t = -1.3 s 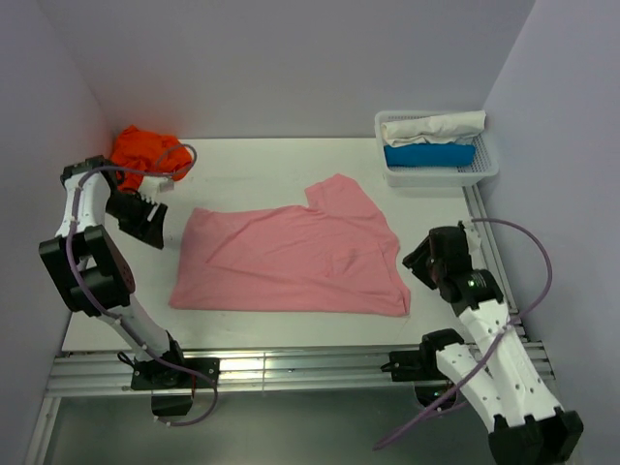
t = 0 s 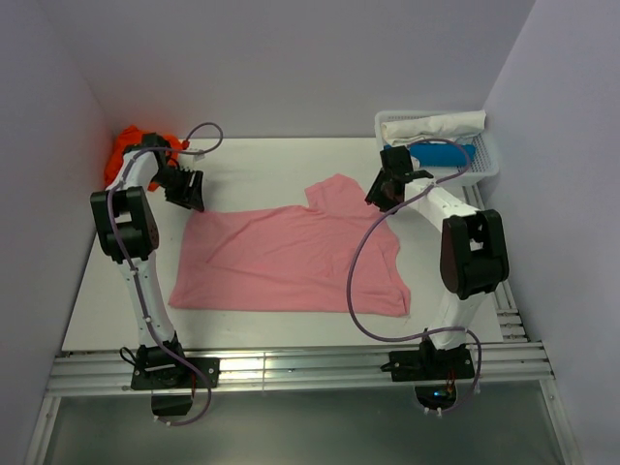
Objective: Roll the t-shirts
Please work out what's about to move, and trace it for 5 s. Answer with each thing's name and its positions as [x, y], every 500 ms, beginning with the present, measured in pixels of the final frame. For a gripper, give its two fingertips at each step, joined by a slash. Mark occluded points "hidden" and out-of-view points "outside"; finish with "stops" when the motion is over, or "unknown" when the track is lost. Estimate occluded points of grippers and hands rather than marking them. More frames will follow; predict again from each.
robot's left gripper: [193, 208]/[204, 210] [201, 214]/[202, 214] [195, 209]/[195, 210] [189, 207]/[191, 207] [180, 201]/[191, 203] [181, 201]/[193, 203] [181, 201]/[193, 203] [182, 202]/[193, 204] [188, 204]/[188, 204] [185, 203]/[197, 206] [188, 209]/[199, 211]
robot's right gripper: [370, 203]/[380, 209] [370, 207]/[380, 212] [371, 214]/[381, 220] [378, 221]/[378, 221] [378, 223]/[381, 225] [363, 175]/[374, 181] [342, 171]/[355, 176] [340, 180]/[350, 184] [349, 184]/[349, 184] [355, 170]/[355, 170] [355, 176]/[355, 176]

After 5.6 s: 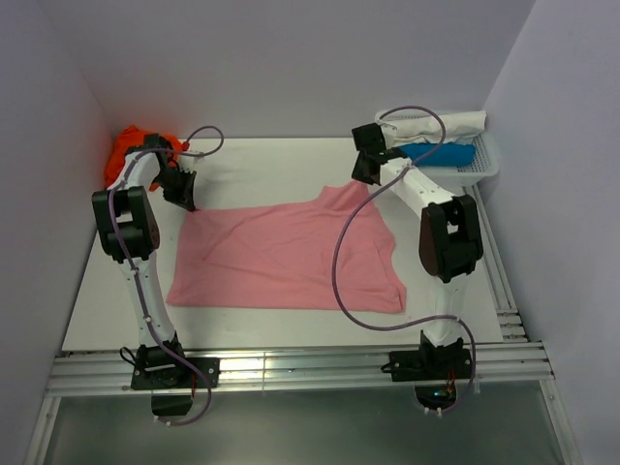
pink t-shirt: [293, 255] [289, 258] [287, 263] [287, 270] stops
robot's left gripper: [194, 210]/[194, 210] [188, 207]/[188, 207] [186, 223]/[186, 223] [183, 241]/[183, 241] [176, 243]/[186, 248] [168, 225]/[180, 231] [176, 234]/[188, 238] [182, 243]/[186, 245] stops
robot's right gripper: [364, 178]/[364, 178] [375, 191]/[375, 191] [382, 224]/[382, 224] [388, 249]/[388, 249] [386, 263]/[388, 264] [382, 259]/[391, 264] [372, 245]/[383, 251] [351, 232]/[363, 237] [334, 238]/[346, 241] [340, 244]/[340, 244] [337, 249]/[337, 249]

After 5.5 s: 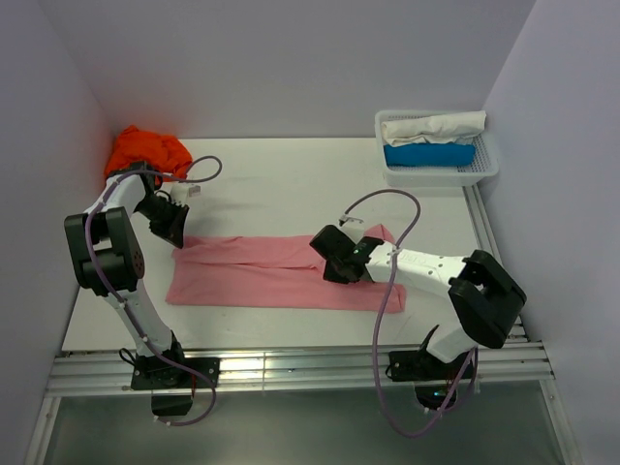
pink t-shirt: [287, 270] [287, 270] [287, 270] [287, 270] [287, 270] [287, 270] [287, 270] [287, 270] [289, 269] [291, 266] [296, 261]
robot's left gripper: [182, 246]/[183, 246] [181, 246]/[183, 246] [181, 246]/[183, 247] [179, 236]/[184, 238] [180, 236]/[185, 238] [180, 236]/[185, 238] [177, 231]/[187, 234] [183, 234]/[193, 236] [187, 238]/[193, 239] [192, 233]/[192, 233] [193, 222]/[193, 222]
robot's right gripper: [333, 275]/[333, 275] [327, 286]/[327, 286] [324, 287]/[330, 288] [354, 253]/[364, 256] [361, 258]/[368, 260] [356, 276]/[362, 278] [357, 267]/[368, 271] [376, 243]/[388, 250] [374, 247]/[390, 256] [384, 248]/[384, 248] [397, 246]/[397, 246]

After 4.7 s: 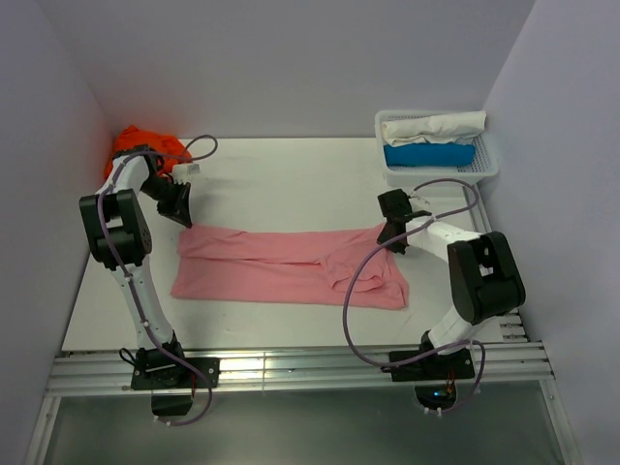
pink t-shirt: [292, 265] [298, 259] [301, 258] [301, 258] [301, 258] [301, 258] [304, 257] [318, 257] [325, 257] stops
robot's left gripper: [191, 226]/[191, 226] [195, 217]/[195, 217] [191, 207]/[203, 207] [190, 225]/[201, 226] [190, 239]/[198, 241] [188, 230]/[199, 234] [167, 202]/[178, 203] [173, 204]/[185, 206] [205, 214]/[215, 215] [214, 228]/[224, 227] [217, 228]/[227, 228]
robot's right gripper: [389, 247]/[389, 247] [400, 245]/[400, 245] [401, 242]/[403, 243] [400, 233]/[413, 241] [391, 246]/[405, 255] [392, 260]/[402, 265] [403, 260]/[404, 260] [423, 256]/[436, 262] [338, 237]/[351, 243] [229, 246]/[243, 249] [209, 268]/[223, 269]

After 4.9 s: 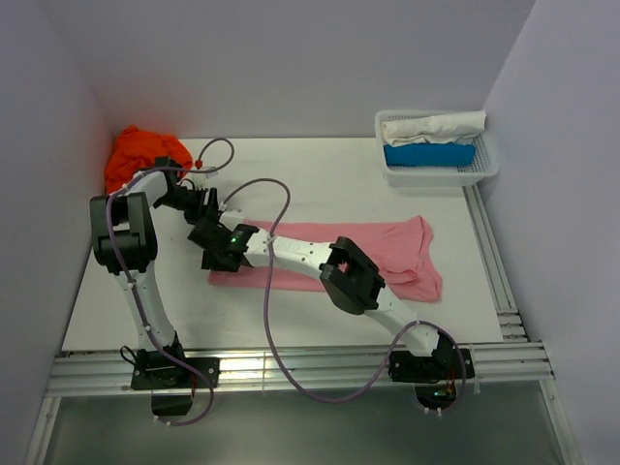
pink t-shirt: [325, 257] [325, 257] [325, 257] [328, 257] [332, 257] [337, 258] stops
robot's left gripper: [217, 228]/[227, 228] [220, 229]/[228, 229] [223, 231]/[226, 231] [224, 231]/[226, 231] [235, 230]/[236, 230] [247, 226]/[248, 226] [252, 226]/[255, 228] [251, 215]/[263, 220] [247, 206]/[256, 210] [231, 232]/[236, 233] [238, 232]/[245, 233]
robot's right gripper: [209, 266]/[223, 267] [212, 277]/[225, 278] [219, 282]/[220, 282] [222, 273]/[222, 273] [229, 274]/[229, 274] [239, 272]/[239, 272] [252, 281]/[252, 281] [255, 279]/[255, 279] [259, 282]/[260, 282] [260, 274]/[269, 278] [245, 261]/[257, 264]

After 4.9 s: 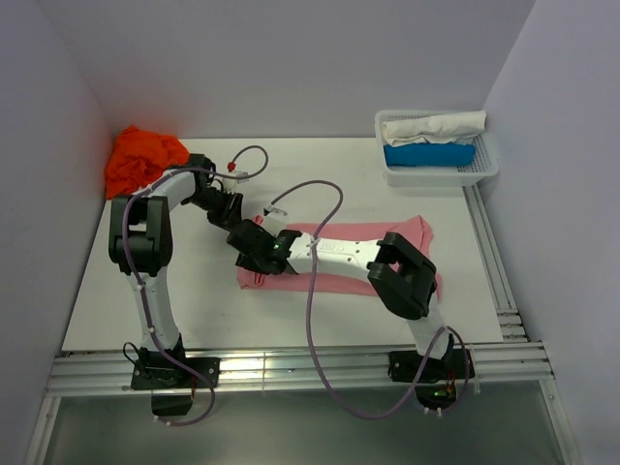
pink t-shirt: [338, 258] [339, 258] [339, 258] [339, 258] [339, 258] [339, 258] [332, 260] [321, 262] [317, 263] [320, 263] [323, 263]
robot's left gripper: [238, 232]/[244, 234] [238, 231]/[245, 233] [237, 229]/[247, 231] [244, 231]/[251, 231] [250, 231]/[252, 231] [251, 232]/[251, 232] [245, 231]/[245, 231] [226, 235]/[226, 235] [227, 230]/[227, 230] [235, 227]/[235, 227] [242, 232]/[243, 232]
robot's right gripper: [243, 259]/[255, 263] [265, 263]/[271, 265] [266, 263]/[273, 265] [236, 260]/[249, 262] [236, 272]/[251, 273] [239, 282]/[254, 281] [241, 285]/[241, 285] [225, 289]/[225, 289] [224, 286]/[224, 286] [227, 281]/[227, 281] [239, 286]/[239, 286]

